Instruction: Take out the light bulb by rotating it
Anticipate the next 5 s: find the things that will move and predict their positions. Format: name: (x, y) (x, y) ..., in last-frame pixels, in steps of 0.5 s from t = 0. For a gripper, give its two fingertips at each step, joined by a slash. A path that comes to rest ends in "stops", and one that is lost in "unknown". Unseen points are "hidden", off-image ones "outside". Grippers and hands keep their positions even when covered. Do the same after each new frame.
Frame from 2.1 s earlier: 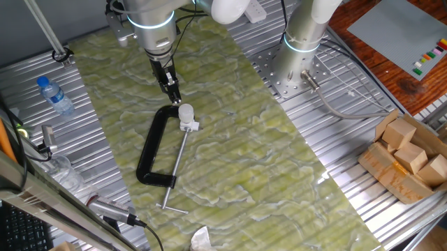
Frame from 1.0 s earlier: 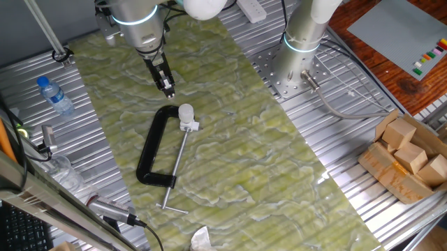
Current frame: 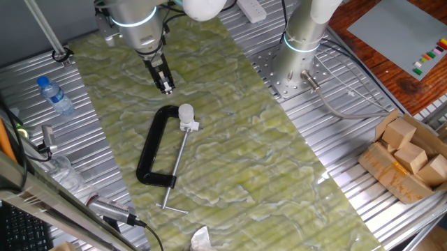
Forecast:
black two-finger gripper: (169, 94)/(162, 80) (169, 95)/(162, 80) (173, 94)/(166, 80) (173, 94)/(165, 80) (176, 98)/(168, 84) (183, 108)/(175, 94) (190, 113)/(181, 98) (191, 116)/(182, 101) (190, 118)/(181, 103) stops

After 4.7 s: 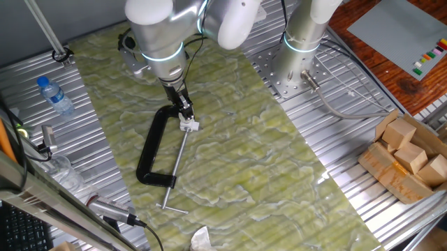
black two-finger gripper: (190, 120)/(181, 105) (191, 122)/(181, 107) (191, 124)/(182, 109) (191, 123)/(182, 109) (191, 122)/(182, 110) (191, 121)/(182, 110) (192, 119)/(181, 110) (193, 117)/(179, 111) (193, 115)/(178, 112) stops

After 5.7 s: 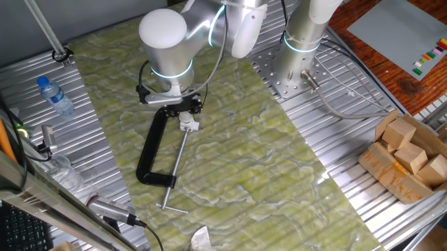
black two-finger gripper: (194, 114)/(179, 117) (193, 112)/(180, 118) (193, 112)/(180, 119) (194, 112)/(180, 119) (198, 112)/(175, 118) (200, 114)/(174, 115) (198, 116)/(175, 113) (196, 119)/(177, 110) (194, 121)/(179, 107) stops

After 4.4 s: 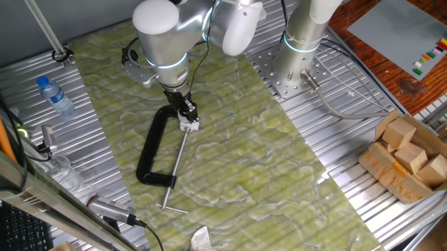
black two-finger gripper: (193, 120)/(180, 108) (192, 119)/(181, 109) (192, 118)/(180, 109) (193, 116)/(179, 110) (193, 114)/(178, 111) (193, 112)/(178, 113) (193, 111)/(178, 114) stops

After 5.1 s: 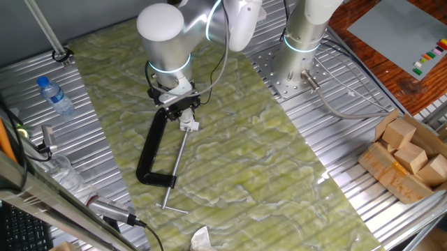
black two-finger gripper: (191, 107)/(180, 116) (193, 108)/(177, 117) (197, 109)/(174, 116) (197, 114)/(173, 113) (196, 118)/(175, 108) (194, 120)/(178, 106) (192, 121)/(180, 106) (191, 119)/(182, 109) (192, 117)/(180, 109) (192, 115)/(178, 109) (192, 113)/(177, 111)

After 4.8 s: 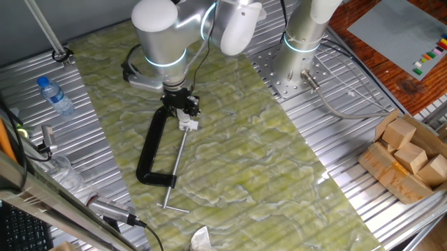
black two-finger gripper: (192, 114)/(177, 110) (193, 112)/(177, 112) (193, 110)/(177, 113) (192, 109)/(178, 114) (192, 107)/(179, 115) (191, 106)/(180, 115) (191, 105)/(179, 116) (193, 104)/(177, 117) (195, 107)/(175, 115) (196, 111)/(174, 112) (196, 114)/(172, 109)

